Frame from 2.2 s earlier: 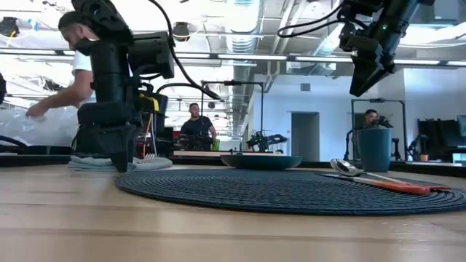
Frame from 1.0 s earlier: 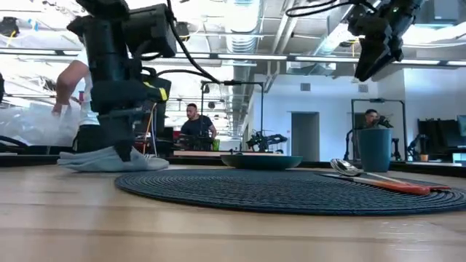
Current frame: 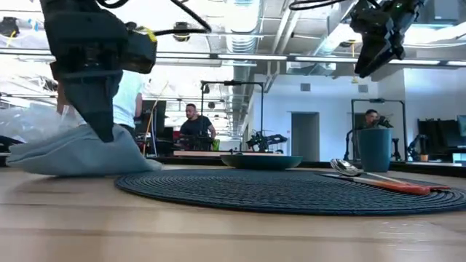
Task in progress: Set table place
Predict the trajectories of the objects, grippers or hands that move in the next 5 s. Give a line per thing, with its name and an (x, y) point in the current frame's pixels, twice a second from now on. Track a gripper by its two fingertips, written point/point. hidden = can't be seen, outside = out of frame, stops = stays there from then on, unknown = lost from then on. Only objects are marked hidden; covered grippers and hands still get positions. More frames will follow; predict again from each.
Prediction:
grey cloth napkin: (84, 154) (78, 159) (72, 164) (70, 168) (71, 171) stops
teal plate: (261, 162) (261, 162) (261, 162) (261, 162) (261, 162) (261, 162) (261, 162) (262, 161) (263, 157) (256, 150) (260, 138)
left gripper: (107, 142)/(111, 140) (95, 148)/(100, 145) (82, 153)/(89, 151) (109, 149)/(114, 146) (163, 139)/(164, 136) (216, 129)/(214, 125) (260, 133)/(257, 132) (260, 150)/(255, 150) (258, 156)/(256, 154) (253, 146)/(252, 144) (261, 126)/(259, 124)
right gripper: (355, 72)/(362, 78) (355, 71)/(362, 78) (355, 71)/(361, 77) (359, 71)/(366, 78) (367, 71)/(375, 80) (376, 72)/(383, 82) (375, 73)/(384, 84) (375, 73)/(384, 84) (376, 73)/(385, 84) (375, 73)/(384, 84) (380, 78)/(388, 87)

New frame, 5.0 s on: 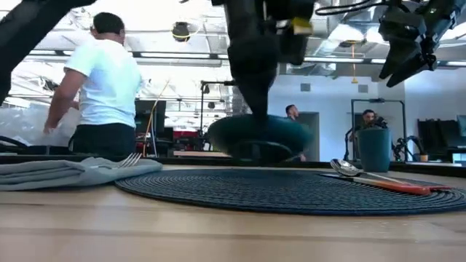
teal plate: (260, 138) (268, 140) (258, 152) (254, 164) stops
left gripper: (261, 126)/(259, 124) (275, 124)/(272, 122) (269, 148)/(266, 145) (267, 138)/(261, 134) (242, 81)/(239, 79) (151, 124)/(156, 122) (109, 127)/(113, 123) (100, 146)/(106, 143) (98, 165)/(104, 162) (133, 140)/(141, 135) (197, 75)/(195, 63)
right gripper: (380, 78)/(388, 87) (382, 76)/(389, 86) (382, 76)/(389, 86) (383, 77)/(389, 86) (386, 77)/(391, 87) (384, 75)/(389, 85) (384, 74)/(388, 84) (382, 73)/(386, 85) (377, 73)/(382, 85) (377, 77)/(382, 87) (376, 93)/(381, 99)

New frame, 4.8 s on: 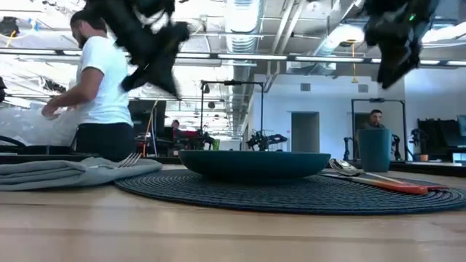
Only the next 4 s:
teal cup: (375, 150) (375, 150) (375, 150) (368, 145) (358, 146) (351, 147) stops
left gripper: (179, 100)/(174, 93) (223, 38)/(227, 18) (237, 20)/(237, 15) (238, 19)/(236, 19) (238, 17)/(236, 17) (234, 15)/(232, 15) (224, 0)/(222, 0) outside (137, 10)/(134, 9)
right gripper: (379, 81)/(384, 89) (371, 110)/(376, 114) (373, 137)/(375, 140) (367, 137)/(367, 140) (357, 137)/(357, 140) (354, 116)/(354, 120) (360, 45)/(365, 49) outside (358, 60)/(366, 44)

